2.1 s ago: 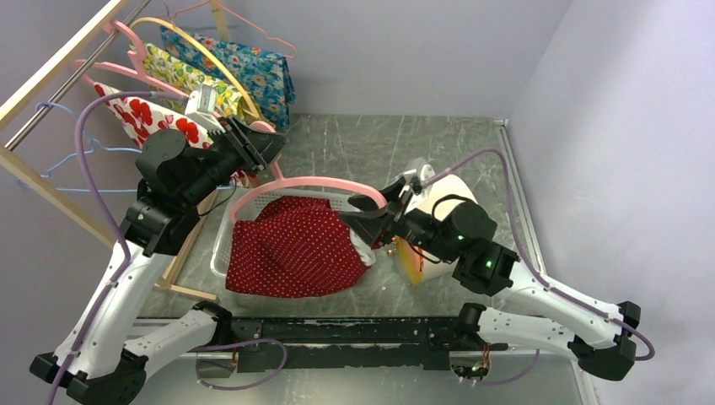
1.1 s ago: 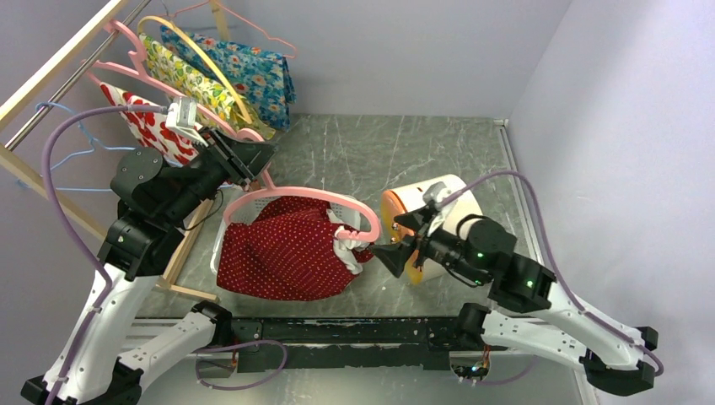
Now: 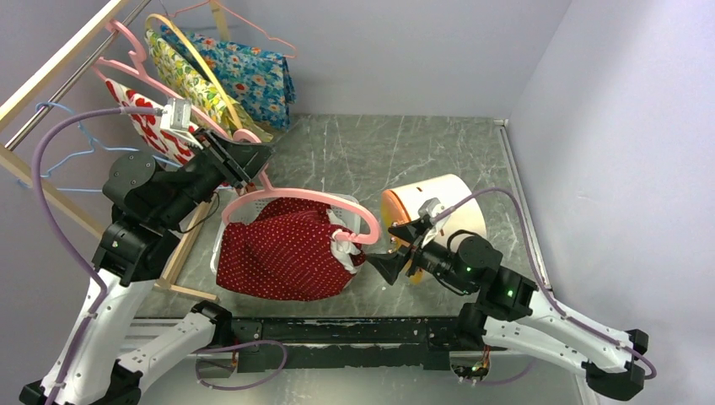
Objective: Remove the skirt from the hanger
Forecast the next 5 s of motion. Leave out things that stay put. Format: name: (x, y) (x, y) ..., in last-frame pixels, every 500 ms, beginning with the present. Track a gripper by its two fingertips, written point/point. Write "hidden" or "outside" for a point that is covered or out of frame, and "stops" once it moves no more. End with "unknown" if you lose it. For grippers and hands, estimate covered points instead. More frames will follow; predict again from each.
red polka-dot skirt: (290, 257) (286, 254) (279, 261) (277, 259) (275, 258) (272, 258) (271, 261) (275, 256) (298, 234) (339, 187) (373, 146)
pink plastic hanger: (295, 202) (287, 200) (279, 206) (278, 207) (277, 209) (276, 211) (274, 213) (275, 218) (278, 231) (272, 250) (265, 266)
robot's left gripper: (272, 146)/(276, 147) (256, 138)/(260, 139) (247, 135)/(251, 137) (247, 136)/(251, 137) (246, 136)/(250, 137) (242, 142)/(246, 144) (242, 145)/(247, 146) (251, 152)/(256, 155) (264, 176)/(269, 180) (258, 191)/(262, 197) (248, 195)/(252, 201)
robot's right gripper: (366, 253)/(388, 228) (361, 260)/(381, 233) (336, 264)/(350, 231) (332, 274)/(340, 239) (326, 271)/(333, 237) (318, 260)/(325, 226) (322, 266)/(327, 228) (319, 230)/(319, 229) (322, 152)/(322, 152) (355, 90)/(355, 90) (412, 60)/(413, 60)

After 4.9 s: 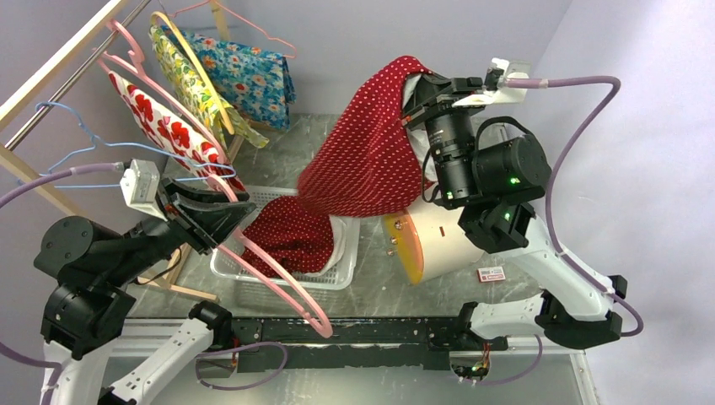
red polka-dot skirt: (374, 145) (367, 153) (307, 182) (300, 201) (293, 220) (292, 227) (291, 234) stops
pink plastic hanger: (266, 266) (255, 263) (250, 261) (248, 261) (246, 261) (247, 260) (249, 259) (249, 257) (242, 254) (236, 250) (230, 247)
robot's left gripper: (250, 196)/(255, 202) (231, 191)/(236, 197) (222, 191)/(227, 196) (211, 191)/(216, 197) (215, 192)/(220, 197) (213, 192)/(218, 197) (216, 190)/(220, 195) (220, 189)/(225, 193) (225, 184)/(230, 188) (221, 184)/(227, 187) (213, 190)/(220, 191)
robot's right gripper: (410, 60)/(410, 60) (337, 83)/(337, 83) (290, 121)/(291, 121) (257, 149)/(258, 149) (264, 173)/(264, 173) (275, 149)/(275, 148) (287, 196)/(287, 195) (281, 236)/(281, 236) (297, 224)/(324, 209) (340, 203)/(370, 186) (296, 240)/(306, 214)

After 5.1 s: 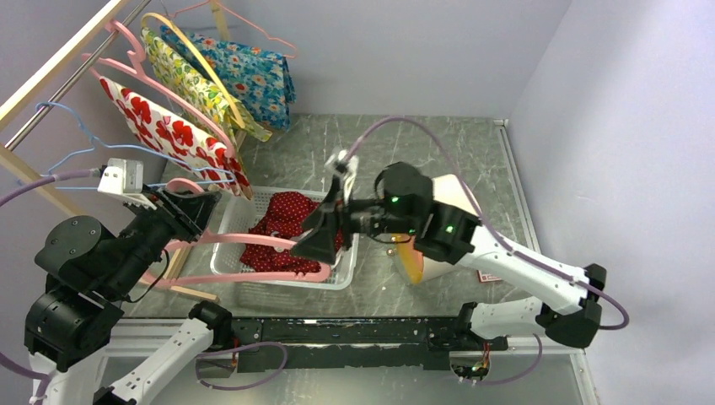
pink plastic hanger: (229, 246) (219, 238) (209, 229) (199, 221) (189, 212) (179, 204) (169, 195) (159, 187) (149, 178) (139, 170) (129, 161)
robot's left gripper: (212, 191)/(220, 192) (210, 192)/(218, 193) (162, 196)/(191, 207) (133, 205)/(158, 222) (150, 203)/(177, 216) (162, 213)/(192, 221) (138, 234)/(168, 241) (133, 238)/(162, 244) stops
robot's right gripper: (290, 251)/(300, 226) (295, 254)/(295, 253) (288, 243)/(288, 242) (262, 220)/(262, 220) (301, 220)/(301, 220) (247, 217)/(248, 216) (210, 197)/(211, 196) (194, 190)/(195, 189) (186, 189)/(186, 188) (185, 192)/(185, 191) (191, 185)/(192, 184)

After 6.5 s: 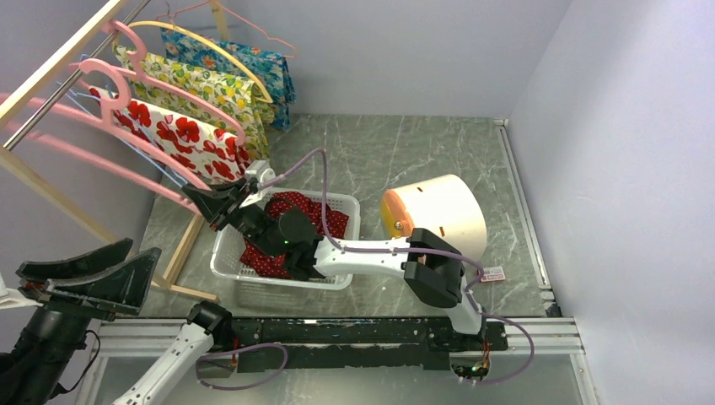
pink plastic hanger: (101, 136) (103, 136) (106, 136) (109, 136) (111, 136) (114, 136) (117, 136) (116, 137) (111, 140) (105, 143) (99, 146)
robot's left gripper: (132, 237)/(159, 245) (144, 235)/(171, 242) (144, 235)/(170, 243) (140, 236)/(166, 244) (141, 236)/(167, 244) (150, 233)/(175, 241) (151, 233)/(175, 240) (156, 232)/(180, 239) (159, 229)/(182, 237) (163, 230)/(185, 237) (171, 231)/(192, 237)
robot's right gripper: (186, 184)/(186, 184) (197, 178)/(197, 178) (176, 181)/(177, 181) (165, 181)/(166, 181) (165, 177)/(165, 176) (162, 180)/(163, 179) (170, 183)/(171, 182) (177, 187)/(178, 187) (180, 189)/(181, 188) (175, 190)/(176, 189) (183, 178)/(184, 177)

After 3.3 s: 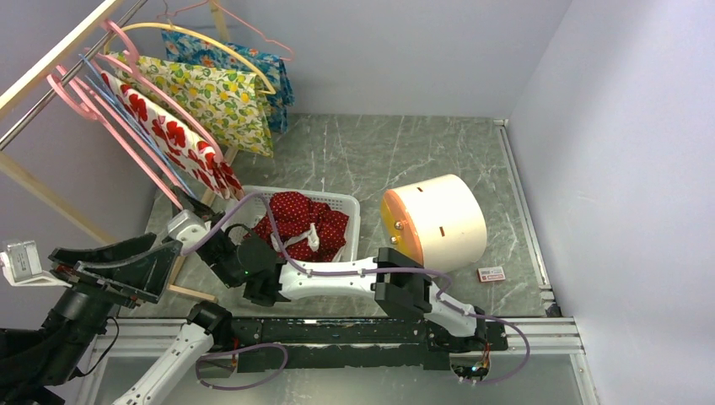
pink plastic hanger: (118, 136) (113, 139) (107, 142) (101, 145) (95, 148) (87, 146) (85, 140) (106, 138) (134, 137) (136, 139) (133, 143)
robot's left gripper: (156, 232)/(180, 239) (157, 232)/(181, 239) (160, 230)/(181, 238) (170, 230)/(191, 236) (172, 231)/(193, 237) (177, 230)/(199, 236) (180, 229)/(200, 236) (183, 229)/(203, 235) (192, 227)/(212, 233) (195, 223)/(217, 228) (201, 223)/(223, 227)
robot's right gripper: (172, 188)/(173, 187) (187, 183)/(187, 182) (176, 191)/(177, 191) (176, 191)/(177, 190) (184, 177)/(185, 176) (176, 170)/(177, 170) (171, 163)/(172, 163) (179, 154)/(180, 154) (204, 156)/(205, 155) (201, 185)/(209, 177) (245, 202)/(272, 172)

